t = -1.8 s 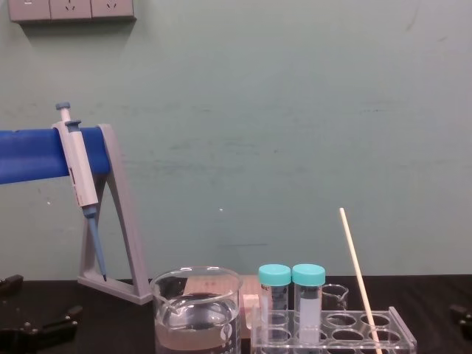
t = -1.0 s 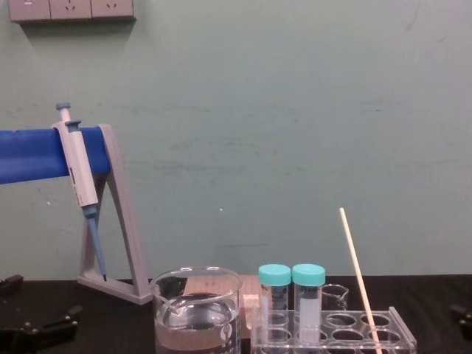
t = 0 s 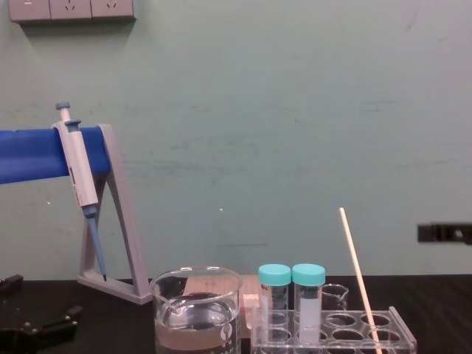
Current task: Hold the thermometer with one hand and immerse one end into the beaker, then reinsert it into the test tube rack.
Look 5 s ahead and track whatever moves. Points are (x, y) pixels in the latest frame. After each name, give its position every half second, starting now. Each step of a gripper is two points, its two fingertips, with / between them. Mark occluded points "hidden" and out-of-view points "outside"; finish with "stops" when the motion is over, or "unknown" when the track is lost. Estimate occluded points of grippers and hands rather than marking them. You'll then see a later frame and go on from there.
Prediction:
thin white rod thermometer: (363, 291) (363, 291) (363, 291) (363, 291) (363, 291) (363, 291) (363, 291) (363, 291) (366, 290) (369, 287) (373, 266)
right gripper: (420, 234)/(450, 231) (373, 219)/(392, 213) (339, 229)/(353, 222) (327, 241)/(337, 235) (323, 249)/(333, 243) (326, 249)/(336, 243) (330, 249)/(339, 243) (333, 249)/(342, 243) (338, 248)/(345, 245) (343, 246)/(347, 243) (349, 223)/(354, 221)

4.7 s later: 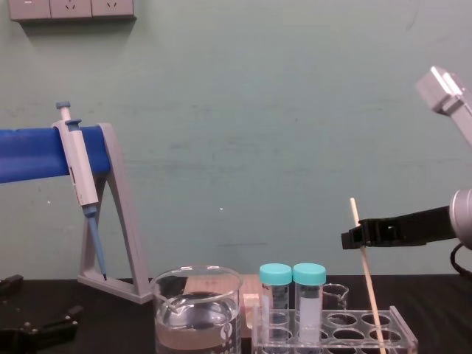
thin white rod thermometer: (369, 282) (375, 255) (381, 227) (383, 187) (363, 138) (313, 98) (256, 114) (212, 164) (196, 200) (190, 209) (185, 218)
right gripper: (344, 241)/(349, 239) (352, 210)/(357, 209) (360, 180)/(365, 179) (364, 139)/(368, 138) (342, 89)/(347, 89) (291, 43)/(296, 44) (233, 62)/(237, 63) (189, 115)/(192, 115) (171, 153)/(175, 152) (166, 160)/(170, 159) (161, 168)/(165, 167)

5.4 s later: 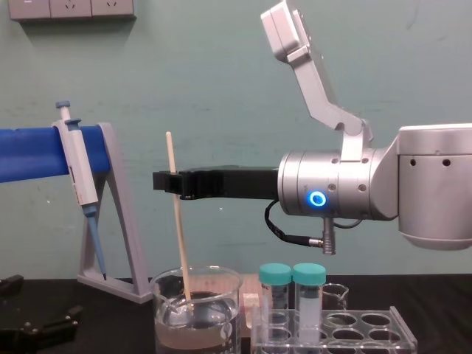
thin white rod thermometer: (181, 231) (181, 240) stops
right gripper: (156, 181)/(160, 179) (157, 190)/(162, 188) stops

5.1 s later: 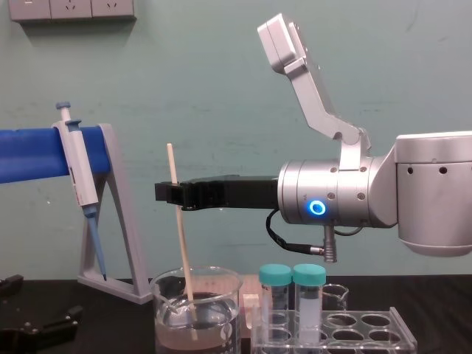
thin white rod thermometer: (182, 242) (182, 242) (188, 230) (199, 201) (234, 176) (286, 153) (357, 156) (389, 195) (371, 220) (368, 238) (365, 257)
right gripper: (158, 192)/(162, 190) (158, 192)/(162, 190) (163, 181)/(167, 179) (175, 153)/(179, 152) (211, 129)/(216, 128) (264, 106)/(268, 106) (336, 108)/(341, 108) (367, 148)/(372, 147) (350, 173)/(355, 172) (346, 192)/(351, 191) (342, 211)/(347, 209)

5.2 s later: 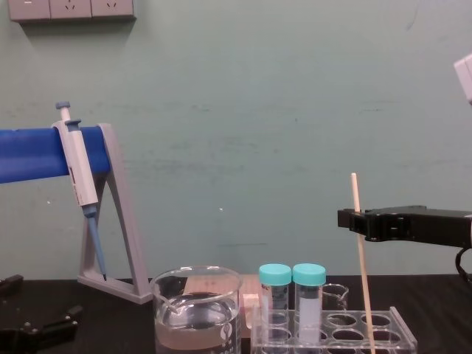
thin white rod thermometer: (364, 264) (363, 270) (362, 276) (362, 280) (361, 280) (356, 288) stops
right gripper: (341, 219)/(346, 217) (340, 226)/(345, 223) (340, 233)/(345, 230) (339, 237)/(344, 234) (339, 237)/(344, 235) (327, 243)/(350, 237) (319, 244)/(357, 235) (316, 232)/(360, 224) (331, 206)/(378, 201) (372, 216)/(425, 213) (389, 240)/(444, 238)

